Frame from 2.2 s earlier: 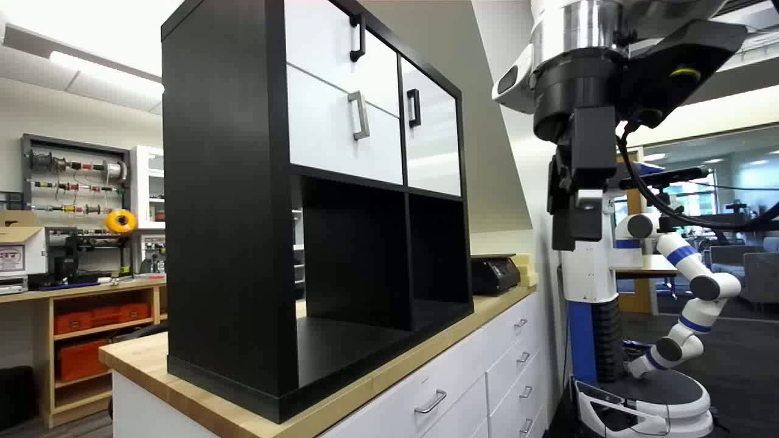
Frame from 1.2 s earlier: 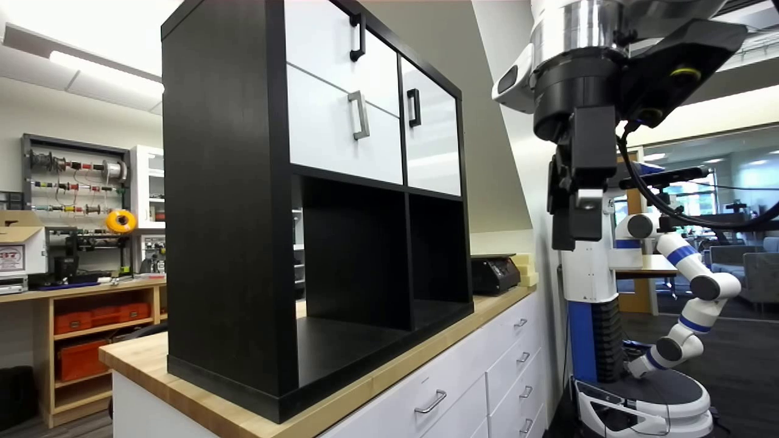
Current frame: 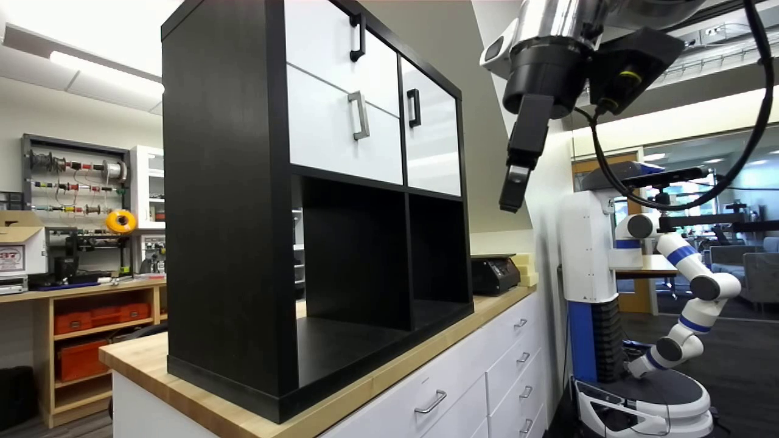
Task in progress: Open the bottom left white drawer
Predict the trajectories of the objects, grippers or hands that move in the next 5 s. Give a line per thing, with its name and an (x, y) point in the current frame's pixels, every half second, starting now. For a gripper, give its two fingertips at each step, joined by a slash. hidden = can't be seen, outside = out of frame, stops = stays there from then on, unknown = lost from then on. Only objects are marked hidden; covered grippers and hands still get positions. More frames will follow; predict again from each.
gripper: (509, 213)/(511, 209) (477, 168)/(466, 164) (442, 141)/(423, 136) (417, 127)/(393, 125) (414, 129)/(389, 127) (414, 130)/(389, 128) (402, 109)/(376, 107) (386, 103)/(358, 99) (371, 106)/(346, 103) (359, 103)/(348, 101) (357, 102)/(352, 102)

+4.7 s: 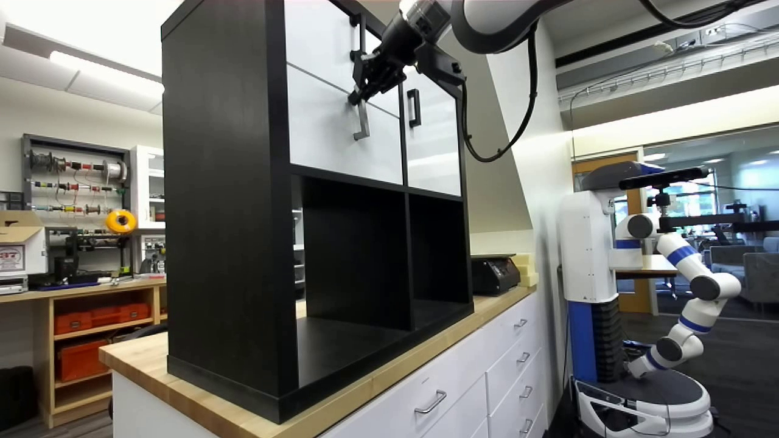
white drawer with silver handle: (346, 125) (346, 125) (349, 124) (358, 121) (367, 117) (375, 114) (383, 111) (387, 108) stops
gripper: (357, 103)/(351, 102) (357, 102)/(353, 102) (364, 99)/(360, 98) (382, 91)/(377, 91) (403, 84)/(398, 83) (420, 78)/(416, 77) (438, 72)/(435, 70) (460, 87)/(454, 85) (498, 166)/(480, 165) (510, 175)/(489, 172) (524, 175)/(510, 170)

